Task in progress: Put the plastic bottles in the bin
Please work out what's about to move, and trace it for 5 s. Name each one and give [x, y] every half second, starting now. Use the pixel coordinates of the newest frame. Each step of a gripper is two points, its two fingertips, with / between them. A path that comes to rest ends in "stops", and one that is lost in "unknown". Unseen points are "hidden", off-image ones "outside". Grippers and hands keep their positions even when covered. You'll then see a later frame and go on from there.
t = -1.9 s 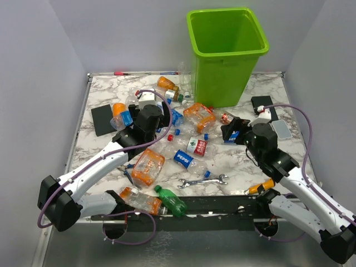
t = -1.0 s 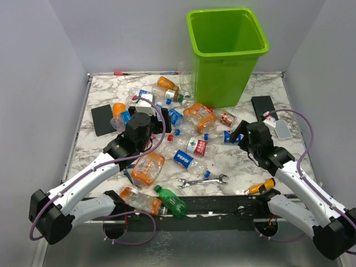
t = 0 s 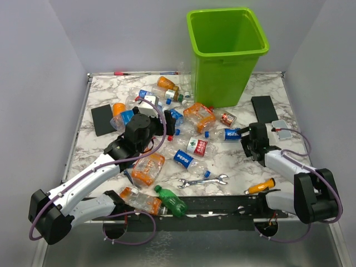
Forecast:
clear Pepsi bottle with blue cap: [229, 135] [229, 135] [232, 127] [230, 121] [227, 120] [226, 117] [222, 116] [214, 145] [206, 154] [205, 149] [208, 149]
robot's left gripper: [155, 116]/[175, 119] [155, 116]/[175, 119] [153, 116]/[173, 119] [193, 124]/[204, 134] [207, 144]/[213, 156] [210, 143]/[213, 147] [203, 141]/[206, 145] [186, 148]/[187, 155] [177, 140]/[175, 145] [177, 133]/[175, 138] [179, 132]/[176, 137]
robot's right gripper: [239, 131]/[244, 146] [235, 125]/[240, 138] [239, 122]/[242, 128] [229, 119]/[233, 119] [229, 113]/[232, 112] [229, 114]/[231, 112] [227, 116]/[235, 112] [231, 113]/[244, 104] [208, 127]/[218, 117] [192, 148]/[202, 136] [190, 148]/[196, 139]

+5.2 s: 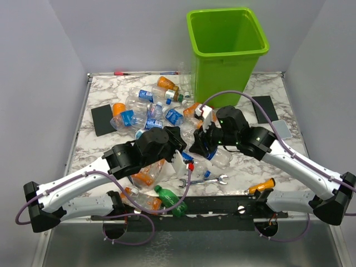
clear Pepsi bottle with blue cap: [208, 151] [216, 125] [215, 110] [213, 116] [212, 122] [210, 125] [224, 95] [244, 36] [239, 32] hidden hidden
robot's left gripper: [180, 130]/[176, 138] [174, 110]/[184, 132] [211, 115]/[222, 133] [220, 127]/[222, 134] [215, 133]/[218, 139] [212, 135]/[215, 142] [182, 113]/[197, 129] [140, 114]/[163, 119] [134, 118]/[157, 121] [139, 118]/[162, 123] [144, 119]/[166, 124]
robot's right gripper: [191, 148]/[196, 141] [205, 119]/[212, 115] [207, 102]/[212, 99] [205, 107]/[212, 100] [217, 90]/[230, 83] [207, 94]/[213, 93] [229, 75]/[236, 74] [263, 0]/[274, 3] outside [234, 6]/[251, 12] [227, 26]/[245, 27]

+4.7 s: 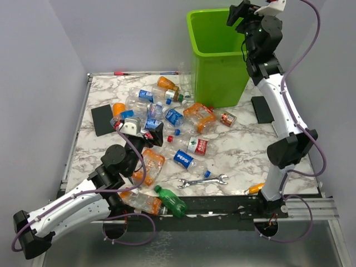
clear Pepsi bottle with blue cap: [185, 160] [185, 160] [185, 160] [185, 160] [185, 160] [188, 146] [191, 146] [191, 146] [190, 146] [193, 137] [197, 129]
water bottle with red and white label: [194, 146] [194, 146] [194, 146] [194, 146] [194, 146] [197, 147] [200, 148] stops
robot's left gripper: [141, 118]/[163, 123] [146, 120]/[168, 125] [158, 128]/[178, 131] [154, 130]/[175, 135] [149, 125]/[170, 133] [152, 121]/[171, 134] [173, 124]/[179, 147] [182, 127]/[177, 144] [183, 132]/[180, 137] [189, 139]/[189, 146] [196, 134]/[199, 141]
robot's right gripper: [230, 6]/[249, 11] [223, 70]/[238, 68] [204, 148]/[215, 145] [193, 171]/[204, 164] [191, 171]/[201, 164] [195, 163]/[201, 159] [200, 161]/[205, 157] [198, 161]/[202, 157] [196, 162]/[202, 156] [211, 136]/[222, 121] [216, 112]/[232, 102]

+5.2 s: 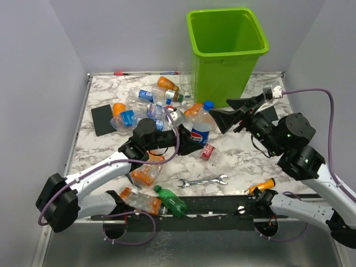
clear Pepsi bottle with blue cap: [201, 130] [200, 131] [198, 131] [204, 116] [238, 50] [244, 26] hidden hidden hidden hidden hidden
robot's left gripper: [201, 140]/[203, 145] [201, 142]/[203, 147] [199, 142]/[201, 148] [193, 135]/[201, 151] [165, 123]/[181, 137] [154, 120]/[173, 130] [145, 119]/[166, 125] [147, 120]/[168, 126] [168, 127]/[184, 129] [179, 146]/[194, 144] [181, 153]/[196, 149]
robot's right gripper: [209, 109]/[225, 99] [200, 105]/[210, 100] [197, 105]/[207, 101] [201, 103]/[206, 102] [268, 6]/[277, 7] outside [239, 12]/[256, 18] [250, 33]/[265, 37] [219, 132]/[230, 134] [208, 143]/[219, 146] [198, 154]/[208, 155]

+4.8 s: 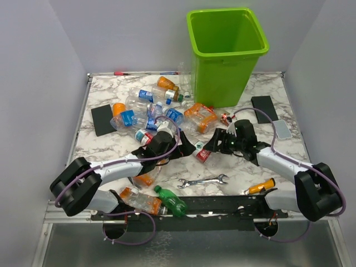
water bottle with red and white label: [200, 150] [197, 151] [195, 151] [197, 142] [200, 132] [198, 130] [197, 130] [194, 128] [188, 128] [184, 133] [185, 133]
robot's left gripper: [180, 151]/[195, 148] [180, 152]/[195, 149] [173, 149]/[189, 146] [172, 144]/[187, 142] [186, 133]/[196, 138] [197, 136]/[203, 142] [201, 131]/[204, 136] [198, 131]/[200, 135] [190, 128]/[194, 134] [184, 132]/[189, 139] [184, 134]/[189, 140]
robot's right gripper: [204, 148]/[213, 149] [197, 159]/[209, 159] [194, 164]/[207, 162] [198, 161]/[205, 159] [199, 151]/[203, 148] [195, 149]/[197, 145] [194, 150]/[195, 145] [196, 148]/[202, 136] [202, 111]/[215, 103] [188, 108]/[202, 103] [187, 113]/[191, 111]

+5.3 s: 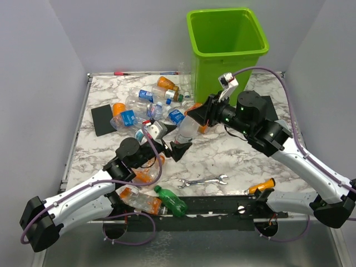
water bottle with red and white label: [186, 132] [238, 39] [239, 33] hidden hidden hidden hidden hidden hidden hidden hidden
robot's left gripper: [178, 126]/[192, 142] [157, 119]/[176, 129] [146, 117]/[167, 123] [147, 118]/[168, 124] [149, 120]/[170, 125] [152, 121]/[173, 127] [153, 121]/[174, 127] [156, 122]/[176, 129] [159, 123]/[179, 130] [161, 123]/[180, 131] [162, 124]/[181, 132]
robot's right gripper: [189, 111]/[194, 109] [250, 20]/[260, 20] [245, 14]/[253, 16] [226, 18]/[247, 22] [224, 51]/[243, 51] [218, 125]/[234, 128] [227, 116]/[241, 123] [227, 108]/[238, 115] [220, 120]/[229, 126] [218, 124]/[230, 130] [216, 123]/[225, 126]

